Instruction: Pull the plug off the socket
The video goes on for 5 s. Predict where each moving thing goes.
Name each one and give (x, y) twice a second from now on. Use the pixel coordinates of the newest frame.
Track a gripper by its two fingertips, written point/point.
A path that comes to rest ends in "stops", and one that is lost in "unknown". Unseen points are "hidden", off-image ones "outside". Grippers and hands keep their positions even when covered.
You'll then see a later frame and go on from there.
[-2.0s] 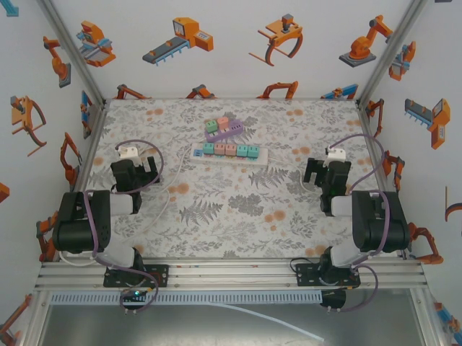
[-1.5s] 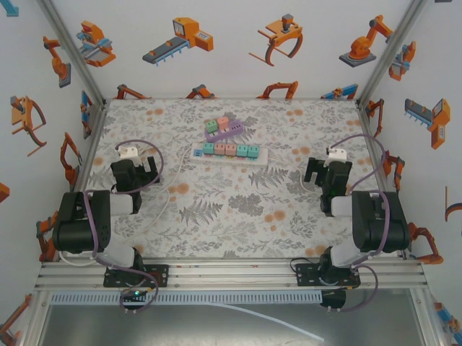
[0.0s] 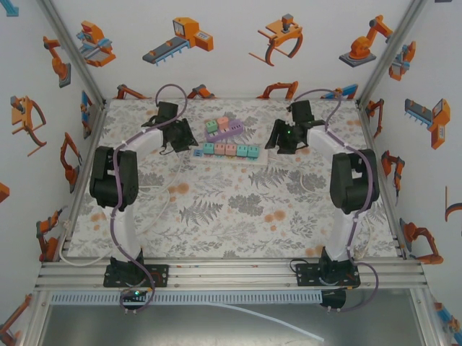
white power strip: (229, 155) (230, 155) (232, 160) (234, 179) (235, 200) stops
teal plug: (253, 151) (254, 152) (256, 155) (260, 174) (262, 196) stops
teal plug: (242, 151) (243, 151) (245, 155) (248, 174) (250, 196) stops
pink plug: (231, 150) (232, 150) (234, 155) (236, 174) (238, 196) stops
pink plug: (219, 149) (220, 149) (223, 155) (224, 174) (225, 196) stops
teal plug: (209, 149) (209, 148) (211, 155) (213, 175) (213, 196) stops
robot's left gripper: (187, 139)/(195, 135) (190, 140)/(197, 137) (191, 146)/(198, 144) (196, 173)/(203, 171) (191, 190)/(199, 188) (186, 189)/(196, 187) (180, 182)/(194, 180) (182, 184)/(197, 182) (185, 189)/(199, 187) (187, 195)/(199, 193) (188, 195)/(200, 193)
robot's right gripper: (270, 137)/(280, 141) (267, 143)/(275, 147) (267, 143)/(273, 145) (274, 166)/(280, 167) (274, 186)/(280, 188) (276, 171)/(287, 173) (267, 172)/(278, 161) (256, 194)/(260, 178) (254, 199)/(255, 186) (253, 200)/(254, 192) (253, 199)/(253, 191)

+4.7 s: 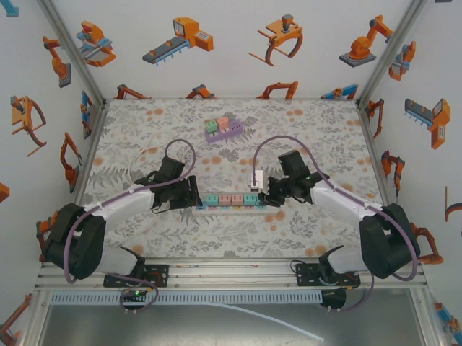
teal plug: (262, 200) (263, 199) (262, 196) (261, 192) (261, 187) (270, 198) (275, 220) stops
robot's left gripper: (187, 195)/(199, 193) (188, 195)/(200, 193) (189, 194)/(200, 193) (188, 192)/(200, 191) (186, 188)/(198, 187) (203, 174)/(218, 181) (229, 202)/(241, 222) (232, 202)/(244, 223) (226, 194)/(241, 216) (212, 184)/(231, 204) (179, 170)/(204, 177)
robot's right gripper: (253, 200)/(253, 192) (253, 199)/(253, 192) (253, 198)/(253, 190) (253, 192)/(254, 184) (255, 182)/(259, 175) (274, 179)/(280, 180) (280, 206)/(285, 210) (280, 208)/(285, 213) (283, 209)/(291, 217) (285, 191)/(297, 194) (260, 191)/(269, 179)

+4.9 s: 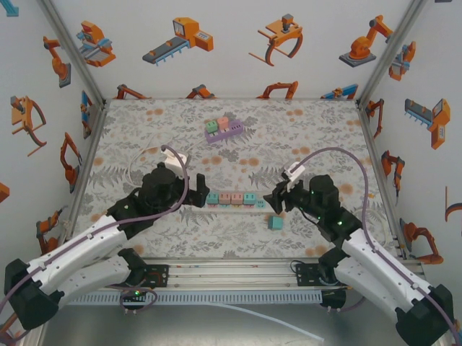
teal plug: (249, 198) (249, 198) (249, 198) (249, 198) (249, 198) (249, 199) (250, 200) (250, 198) (249, 192) (251, 199) (256, 215)
robot's left gripper: (183, 170)/(208, 178) (173, 179)/(197, 179) (177, 186)/(198, 184) (185, 187)/(199, 186) (185, 191)/(199, 190) (188, 191)/(200, 190) (188, 189)/(201, 189) (189, 189)/(202, 189) (189, 189)/(202, 189) (186, 191)/(200, 190) (184, 184)/(199, 183)
robot's right gripper: (264, 187)/(275, 177) (251, 202)/(256, 185) (244, 200)/(246, 186) (240, 199)/(241, 189) (240, 198)/(240, 190) (239, 198)/(240, 191) (240, 199)/(241, 192) (240, 199)/(241, 192) (241, 192)/(243, 184) (251, 176)/(256, 175) (261, 200)/(267, 203)

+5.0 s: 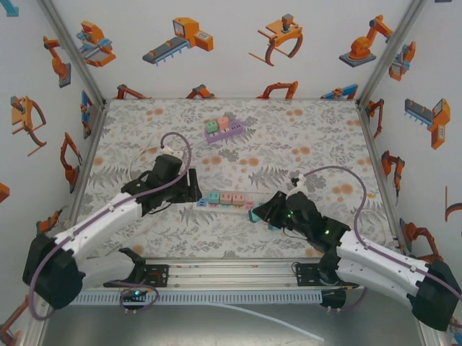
robot's left gripper: (184, 184)/(199, 183) (212, 192)/(226, 209) (215, 193)/(229, 214) (214, 192)/(229, 212) (207, 185)/(225, 203) (183, 172)/(207, 180) (170, 177)/(195, 176) (176, 186)/(196, 184) (182, 190)/(199, 188) (184, 192)/(200, 190) (186, 192)/(202, 191)
robot's right gripper: (261, 199)/(267, 202) (262, 207)/(267, 211) (259, 209)/(266, 213) (263, 208)/(272, 213) (269, 194)/(283, 198) (246, 192)/(263, 177) (230, 197)/(235, 178) (227, 200)/(229, 189) stops

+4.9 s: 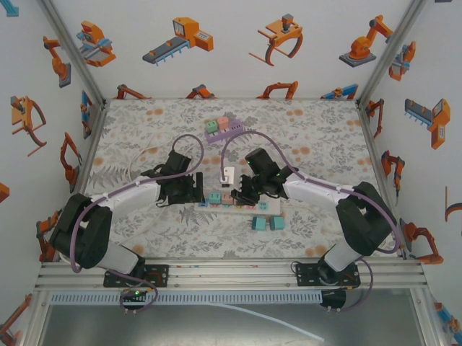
pink plug: (240, 199) (241, 195) (238, 187) (240, 187) (238, 211) (235, 221) stops
robot's left gripper: (186, 192)/(202, 191) (188, 191)/(203, 190) (185, 191)/(201, 190) (182, 189)/(199, 189) (190, 181)/(206, 187) (209, 195)/(223, 214) (208, 196)/(224, 217) (207, 194)/(224, 215) (201, 189)/(220, 208) (192, 184)/(214, 201) (175, 179)/(201, 187)
robot's right gripper: (229, 199)/(230, 192) (231, 195)/(232, 188) (230, 182)/(233, 175) (240, 172)/(245, 170) (240, 195)/(246, 196) (238, 208)/(244, 210) (237, 209)/(245, 213) (243, 208)/(252, 212) (251, 198)/(263, 200) (245, 190)/(263, 182) (232, 193)/(242, 174)

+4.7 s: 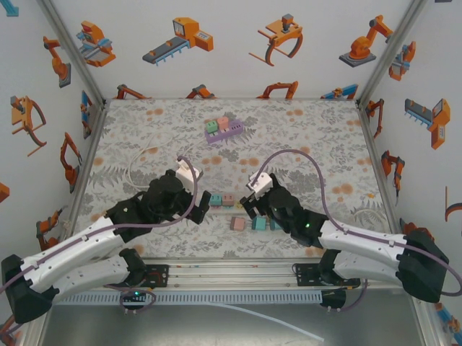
pink plug: (228, 200) (228, 200) (228, 200) (228, 200) (228, 200) (229, 199) (230, 198) (235, 193) (242, 184) (249, 175) (277, 193)
robot's left gripper: (188, 181)/(211, 196) (170, 181)/(195, 185) (174, 184)/(195, 185) (182, 188)/(201, 188) (186, 193)/(202, 193) (188, 193)/(204, 193) (189, 192)/(205, 192) (189, 192)/(205, 192) (189, 189)/(206, 190) (207, 183)/(220, 190) (226, 196)/(236, 216)
robot's right gripper: (241, 191)/(257, 178) (225, 196)/(231, 176) (219, 201)/(220, 186) (218, 203)/(219, 193) (219, 201)/(219, 193) (220, 201)/(220, 193) (221, 200)/(221, 192) (222, 193)/(222, 185) (225, 184)/(228, 176) (246, 160)/(252, 158) (289, 168)/(295, 171)

